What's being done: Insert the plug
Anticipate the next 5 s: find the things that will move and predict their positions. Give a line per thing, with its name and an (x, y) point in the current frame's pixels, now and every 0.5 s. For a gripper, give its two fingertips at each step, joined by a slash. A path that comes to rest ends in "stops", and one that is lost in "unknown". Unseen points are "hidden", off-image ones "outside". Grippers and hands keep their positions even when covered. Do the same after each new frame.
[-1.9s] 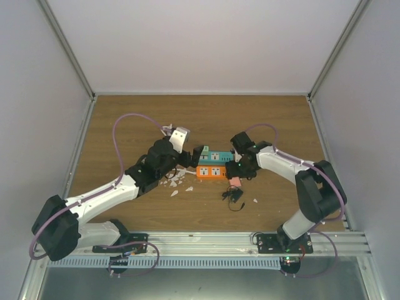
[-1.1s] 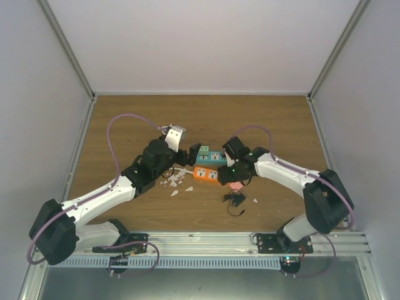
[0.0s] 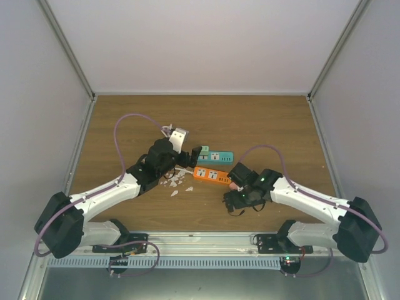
pink plug: (236, 186) hidden hidden hidden (237, 187) (237, 187) (237, 187) hidden hidden hidden (227, 165)
black adapter with cord: (235, 201) (235, 201) (207, 201) (193, 199) (186, 198) stops
robot's left gripper: (180, 139)/(201, 147) (181, 140)/(202, 149) (180, 139)/(200, 148) (180, 135)/(201, 143) (178, 135)/(199, 143) (180, 140)/(200, 149) (180, 140)/(201, 149) (181, 141)/(201, 150) (181, 141)/(202, 150) (185, 142)/(204, 151) (194, 144)/(207, 152)
robot's right gripper: (227, 206)/(249, 201) (226, 210)/(246, 203) (203, 204)/(210, 200) (184, 202)/(202, 189) (224, 184)/(247, 176) (231, 182)/(250, 176) (227, 181)/(245, 176) (230, 191)/(246, 186) (232, 194)/(241, 191) (223, 187)/(231, 183) (225, 172)/(235, 169)

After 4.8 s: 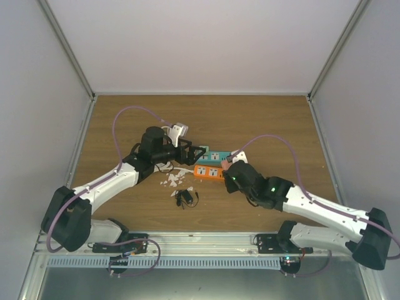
pink plug: (226, 165) (230, 166) (228, 166) (226, 168) (225, 170) (224, 170) (224, 170) (221, 165) (222, 152) hidden (216, 146)
robot's left gripper: (191, 143)/(205, 150) (208, 153)/(217, 161) (213, 158)/(222, 167) (216, 163)/(224, 171) (218, 164)/(224, 171) (222, 166)/(225, 170) (223, 167)/(225, 170) (218, 161)/(221, 165) (220, 147)/(224, 152) (222, 142)/(223, 150) (220, 142)/(220, 149)
robot's right gripper: (224, 172)/(234, 169) (228, 173)/(237, 170) (224, 173)/(234, 170) (222, 175)/(231, 171) (219, 178)/(228, 174) (220, 177)/(229, 173) (216, 179)/(233, 172) (217, 182)/(238, 175) (232, 175)/(252, 168) (233, 170)/(253, 162) (226, 175)/(246, 166)

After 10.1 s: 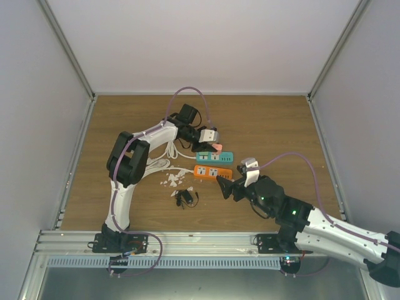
robot's left gripper: (217, 145)/(216, 151) (215, 149)/(214, 155) (214, 148)/(213, 155) (211, 147)/(208, 167) (212, 118)/(215, 143) (200, 105)/(217, 114) (190, 137)/(211, 140) (197, 139)/(218, 144) (200, 145)/(218, 149) (201, 145)/(216, 148) (205, 141)/(215, 144)
robot's right gripper: (217, 177)/(237, 167) (217, 177)/(237, 167) (217, 177)/(237, 167) (217, 177)/(237, 168) (217, 178)/(237, 168) (225, 173)/(246, 164) (229, 172)/(250, 164) (227, 173)/(248, 165) stops

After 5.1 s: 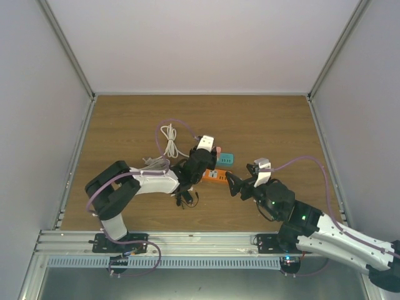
robot's left gripper: (206, 146)/(216, 148) (205, 156)/(215, 159) (209, 141)/(220, 144) (211, 143)/(221, 146) (209, 142)/(220, 145) (194, 117)/(218, 127) (184, 116)/(207, 128) (175, 117)/(199, 129) (164, 119)/(186, 127) (169, 123)/(190, 132) (170, 124)/(190, 132)
robot's right gripper: (226, 173)/(247, 166) (226, 173)/(247, 166) (226, 173)/(247, 166) (226, 173)/(247, 166) (226, 174)/(246, 166) (222, 176)/(243, 169) (222, 176)/(243, 169) (218, 178)/(239, 170) (193, 187)/(207, 177) (185, 200)/(194, 192) (184, 200)/(190, 194)

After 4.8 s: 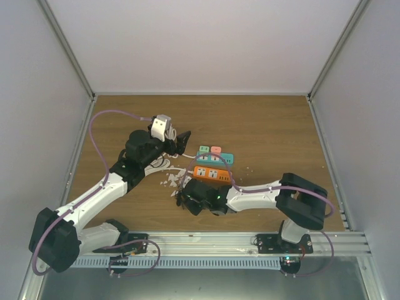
black adapter with cord: (186, 198) (186, 196) (200, 188) (217, 187) (218, 195) (217, 196) (218, 197) (218, 199) (221, 184) (222, 176) (219, 174)
robot's left gripper: (169, 123)/(190, 132) (168, 126)/(189, 135) (170, 132)/(188, 144) (198, 151)/(204, 176) (214, 169)/(208, 194) (221, 179)/(217, 195) (219, 186)/(217, 193) (219, 183)/(218, 190) (219, 168)/(221, 174) (222, 165)/(224, 170) (217, 162)/(219, 167)
robot's right gripper: (184, 203)/(192, 194) (185, 196)/(188, 192) (204, 185)/(209, 180) (217, 186)/(221, 180) (218, 194)/(220, 188) (218, 195)/(220, 189) (217, 196)/(220, 190) (217, 194)/(230, 175) (242, 184)/(257, 184) (241, 180)/(259, 182) (243, 179)/(260, 181)

